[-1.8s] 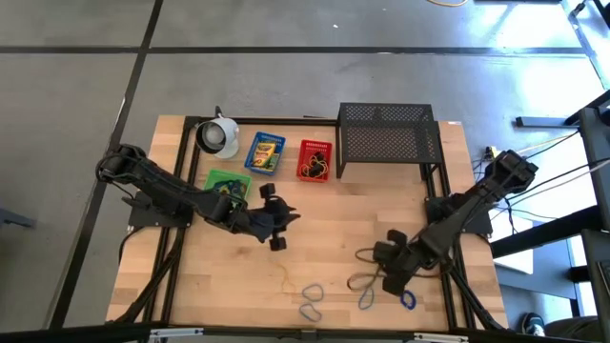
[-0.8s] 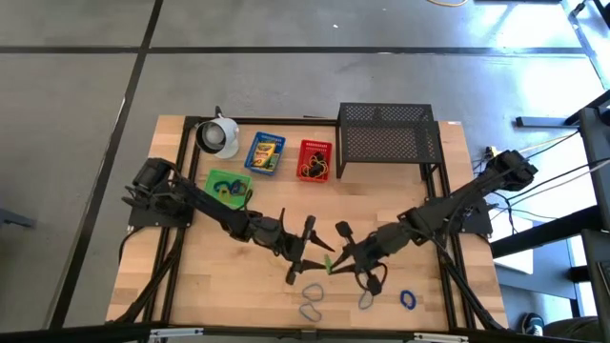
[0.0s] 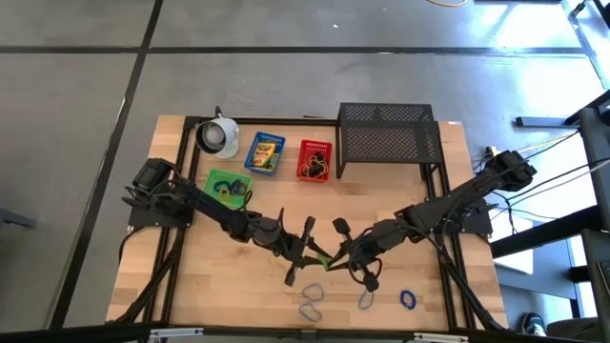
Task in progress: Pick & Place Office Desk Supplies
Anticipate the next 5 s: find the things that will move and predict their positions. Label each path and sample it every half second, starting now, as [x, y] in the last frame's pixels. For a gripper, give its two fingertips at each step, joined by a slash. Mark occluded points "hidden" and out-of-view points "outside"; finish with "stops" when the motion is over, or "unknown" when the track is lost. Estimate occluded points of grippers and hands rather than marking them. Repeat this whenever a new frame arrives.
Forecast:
robot's left gripper: [333, 259]/[331, 263] [333, 256]/[332, 258] [304, 207]/[304, 209] [239, 187]/[240, 188] [229, 185]/[231, 186] [227, 185]/[232, 189] [241, 183]/[245, 187] [255, 192]/[260, 196] [258, 187]/[262, 191] stops
robot's right gripper: [326, 270]/[325, 268] [323, 262]/[321, 253] [333, 239]/[333, 223] [334, 238]/[335, 222] [334, 237]/[335, 221] [334, 237]/[335, 221] [374, 276]/[375, 263] [405, 309]/[404, 297] [404, 305]/[404, 294] [412, 296]/[413, 286] [409, 294]/[409, 284]

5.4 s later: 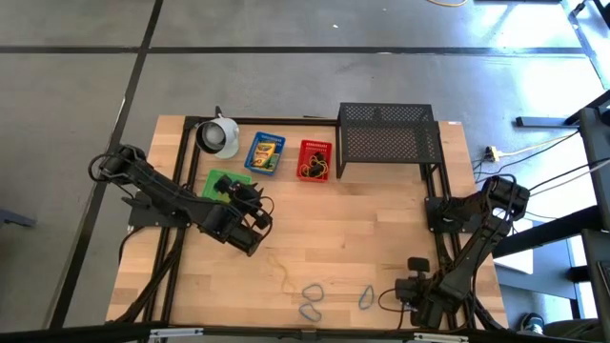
blue hair tie: hidden hidden [364, 241] [335, 219] [323, 212] [323, 212] [322, 212] [320, 212] [309, 209] [271, 195] hidden
robot's left gripper: [258, 184]/[262, 188] [259, 183]/[263, 186] [277, 194]/[283, 201] [311, 227]/[312, 239] [318, 209]/[322, 220] [323, 211]/[326, 221] [323, 216]/[323, 217] [322, 216]/[323, 217] [310, 207]/[310, 208] [256, 190]/[257, 190] [223, 188]/[223, 189]
robot's right gripper: [407, 291]/[406, 288] [400, 281]/[399, 280] [365, 238]/[366, 237] [335, 215]/[336, 213] [324, 208]/[324, 207] [323, 208]/[323, 207] [321, 215]/[321, 214] [320, 218]/[322, 212] [321, 230]/[325, 214] stops

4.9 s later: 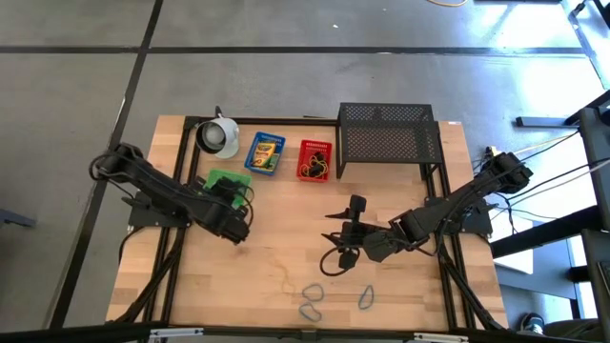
grey-blue rubber band: [366, 297] [366, 297] [366, 297] [366, 297] [366, 297] [366, 297] [366, 297] [366, 297] [366, 297] [344, 255] [332, 218]
robot's left gripper: [224, 188]/[225, 189] [223, 190]/[224, 190] [223, 191]/[227, 193] [221, 189]/[228, 192] [245, 181]/[250, 185] [251, 178]/[256, 182] [251, 178]/[257, 182] [251, 177]/[257, 181] [251, 177]/[257, 181] [257, 179]/[262, 183] [278, 191]/[282, 197]
robot's right gripper: [322, 233]/[326, 216] [321, 231]/[324, 215] [321, 232]/[324, 215] [338, 266]/[337, 250] [372, 298]/[366, 282] [367, 303]/[360, 288] [369, 290]/[364, 277] [367, 283]/[365, 277] [367, 282]/[367, 282] [348, 247]/[348, 247] [335, 210]/[335, 210]

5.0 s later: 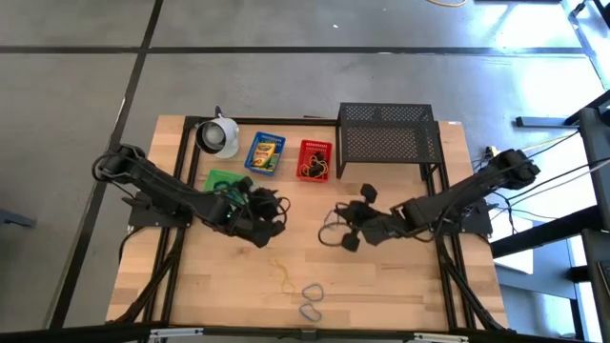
grey-blue rubber band: [332, 218] [321, 179] [315, 164] stops
robot's left gripper: [278, 191]/[282, 197] [281, 194]/[286, 202] [283, 200]/[286, 208] [283, 211]/[286, 219] [283, 219]/[285, 227] [283, 219]/[285, 227] [283, 219]/[285, 227] [292, 215]/[295, 223] [308, 218]/[311, 225] [310, 219]/[312, 226] [305, 253]/[303, 262]
robot's right gripper: [335, 210]/[335, 210] [327, 168]/[327, 168] [319, 153]/[319, 153] [315, 155]/[315, 155] [316, 157]/[317, 157] [315, 159]/[318, 154] [315, 162]/[321, 152] [330, 207]/[334, 196] [336, 230]/[337, 218] stops

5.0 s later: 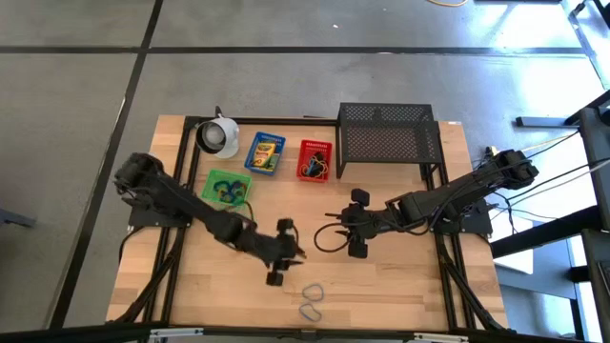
yellow rubber band: [282, 274] [282, 274] [282, 274] [290, 246] [297, 219] [305, 192] [315, 171] [314, 166] stops
robot's left gripper: [305, 253]/[303, 262] [285, 268]/[283, 275] [280, 269]/[279, 273] [283, 263]/[283, 263] [299, 210]/[299, 210] [304, 188]/[304, 188] [313, 166]/[313, 166] [310, 157]/[310, 157] [308, 156]/[312, 161] [309, 176]/[314, 184] [295, 236]/[296, 246]
robot's right gripper: [336, 231]/[337, 219] [336, 231]/[337, 219] [335, 230]/[337, 218] [335, 230]/[337, 218] [334, 230]/[336, 218] [331, 227]/[333, 214] [331, 227]/[333, 214] [331, 227]/[333, 214] [332, 227]/[333, 214] [331, 233]/[332, 220] [321, 263]/[318, 251]

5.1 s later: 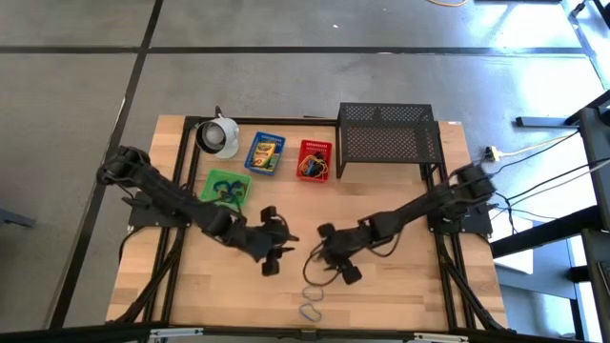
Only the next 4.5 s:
grey-blue rubber band: [313, 293] [313, 293] [313, 293] [312, 293] [312, 292] [315, 291] [314, 286] [311, 268] [308, 229] [307, 191]
robot's right gripper: [324, 270]/[318, 259] [321, 291]/[313, 282] [320, 292]/[312, 282] [318, 299]/[313, 288] [322, 305]/[316, 294] [323, 300]/[318, 290] [321, 294]/[320, 294] [310, 278]/[310, 277] [306, 235]/[306, 235] [302, 183]/[302, 182]

